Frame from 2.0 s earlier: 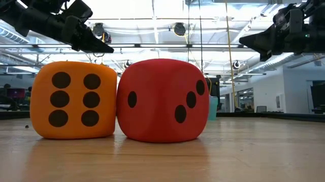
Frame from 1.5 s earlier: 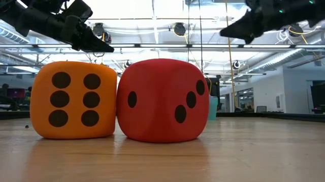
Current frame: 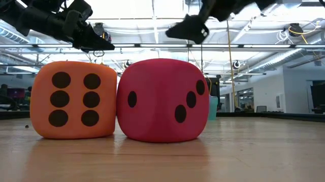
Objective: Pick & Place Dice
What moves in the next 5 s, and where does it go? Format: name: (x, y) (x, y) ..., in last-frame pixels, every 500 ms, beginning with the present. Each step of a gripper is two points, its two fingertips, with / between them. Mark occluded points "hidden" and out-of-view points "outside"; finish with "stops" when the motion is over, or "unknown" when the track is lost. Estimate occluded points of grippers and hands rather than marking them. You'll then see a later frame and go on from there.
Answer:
large red foam die: (162, 100) (162, 100) (161, 100) (160, 100) (163, 89) (182, 17) (223, 11) (208, 53) (181, 79) (176, 81) (170, 84)
teal plastic bin: (177, 108) (177, 108) (177, 108) (177, 108) (177, 108) (177, 108) (177, 108) (177, 108) (177, 108) (173, 108) (169, 108)
large purple foam die: hidden hidden hidden (199, 105) (199, 105) (199, 105) (199, 105) (199, 105) (199, 105) (196, 105) (192, 106)
robot's right gripper: outside/(166, 30) outside/(148, 34) (181, 26)/(144, 50) (180, 69)/(141, 83) (174, 65)/(140, 83) outside outside/(221, 9) (208, 40)/(211, 47) (179, 70)/(183, 69) (179, 77)/(182, 76) (180, 99)/(181, 97)

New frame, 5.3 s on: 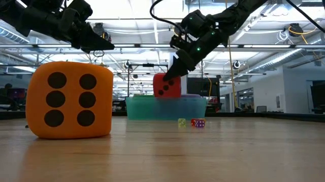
large red foam die: (167, 85) (178, 83) (189, 82) (194, 81) (188, 75) (183, 70) (172, 75) (163, 79) (149, 81) (146, 83) (146, 84)
teal plastic bin: (166, 108) (171, 108) (175, 108) (176, 108) (175, 108) (174, 108) (174, 108) (172, 108) stops
large green foam die: (144, 106) (146, 106) (149, 106) (150, 106) (149, 106) (148, 106) (148, 106) (147, 106) stops
large purple foam die: (167, 107) (169, 106) (172, 106) (174, 106) (173, 106) (173, 106) stops
large purple foam die: (190, 106) (194, 106) (198, 106) (200, 106) (198, 105) (198, 105) stops
robot's right gripper: (180, 103)/(182, 101) (179, 57)/(182, 66) (189, 55)/(192, 70) (193, 74)/(195, 82) (187, 70)/(190, 78) (177, 58)/(189, 66) (167, 62)/(175, 70) (160, 71)/(166, 77) (141, 56)/(144, 66) (146, 68)/(150, 77) (149, 80)/(153, 85)

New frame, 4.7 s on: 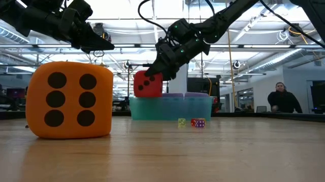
large red foam die: (148, 84) (146, 84) (147, 72) (153, 67) (160, 71) (165, 77) (165, 81) (165, 80) (165, 77) (157, 70) (155, 72)
robot's left gripper: (115, 47)/(115, 47) (115, 47)/(115, 47) (115, 47)/(115, 47) (115, 47)/(115, 47) (116, 47)/(115, 47) (116, 47)/(115, 47) (116, 47)/(115, 47) (116, 56)/(116, 56) (125, 81)/(126, 80) (123, 82)/(123, 81) (124, 83)/(124, 82)
robot's right gripper: (147, 75)/(151, 82) (149, 81)/(153, 86) (146, 69)/(149, 77) (163, 64)/(167, 68) (163, 71)/(166, 73) (163, 67)/(164, 71) (163, 72)/(165, 76) (162, 69)/(164, 73) (159, 66)/(167, 71) (151, 57)/(160, 64) (150, 57)/(154, 65)

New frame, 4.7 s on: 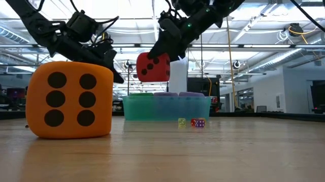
large red foam die: (153, 67) (156, 75) (159, 79) (160, 79) (162, 78) (163, 78) (165, 78) (166, 79) (167, 80) (164, 78) (158, 77)
teal plastic bin: (167, 108) (167, 108) (167, 108) (168, 108) (168, 108) (170, 108) (171, 108) (173, 106) (174, 104) (174, 108) (174, 108)
large green foam die: (141, 106) (141, 106) (142, 106) (142, 105) (143, 105) (144, 105) (145, 104) (146, 99) (145, 92) (148, 104) (148, 105)
large purple foam die: (166, 105) (166, 105) (166, 105) (167, 105) (168, 105) (169, 104) (170, 103) (171, 99) (172, 93) (173, 104) (173, 105)
large purple foam die: (191, 105) (191, 105) (192, 105) (192, 105) (192, 105) (193, 104) (194, 103) (196, 99) (199, 94) (199, 104) (199, 105)
robot's left gripper: (125, 82)/(125, 82) (126, 83)/(126, 83) (127, 95)/(127, 95) (132, 92)/(132, 92) (140, 97)/(140, 97) (143, 98)/(143, 98) (140, 104)/(140, 104) (146, 98)/(147, 98) (150, 77)/(151, 77) stops
robot's right gripper: (149, 54)/(156, 61) (153, 64)/(157, 71) (156, 66)/(159, 74) (158, 65)/(160, 75) (162, 68)/(163, 79) (169, 70)/(168, 83) (169, 70)/(169, 83) (169, 70)/(169, 84) (169, 71)/(169, 84) (161, 64)/(163, 76) (155, 61)/(159, 69)

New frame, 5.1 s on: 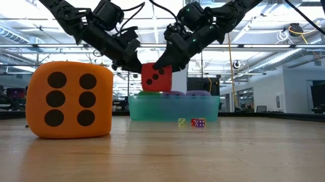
large red foam die: (156, 77) (144, 80) (158, 102) (154, 100) (150, 98) (146, 96) (145, 96) (144, 99) (143, 102) stops
robot's left gripper: (149, 74)/(149, 74) (138, 73)/(139, 73) (137, 75)/(137, 74) (135, 76)/(136, 76) (125, 88)/(126, 88) (127, 94)/(127, 93) (126, 100)/(126, 100) (133, 107)/(133, 107) (134, 106)/(134, 106) (130, 95)/(130, 95) (135, 77)/(135, 77)
robot's right gripper: (153, 62)/(157, 68) (142, 68)/(146, 75) (154, 88)/(158, 92) (151, 81)/(154, 86) (153, 85)/(154, 92) (143, 81)/(145, 84) (143, 83)/(145, 86) (141, 90)/(143, 91) (141, 92)/(144, 95) (143, 95)/(146, 98) (143, 94)/(147, 99)

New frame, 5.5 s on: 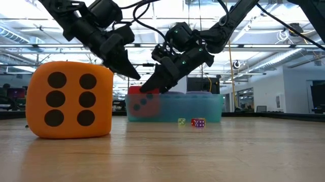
robot's left gripper: (142, 79)/(142, 78) (142, 90)/(142, 90) (139, 93)/(139, 93) (147, 79)/(147, 79) (126, 86)/(127, 85) (122, 99)/(122, 99) (131, 107)/(132, 106) (130, 107)/(130, 107) (125, 86)/(126, 86) (121, 26)/(121, 25) (114, 26)/(114, 25)
robot's right gripper: (141, 89)/(143, 94) (139, 86)/(142, 91) (136, 69)/(138, 76) (155, 61)/(157, 65) (173, 84)/(173, 84) (161, 95)/(161, 95) (159, 98)/(159, 98) (157, 102)/(157, 102) (163, 87)/(163, 87) (189, 32)/(189, 32) (227, 36)/(227, 36)

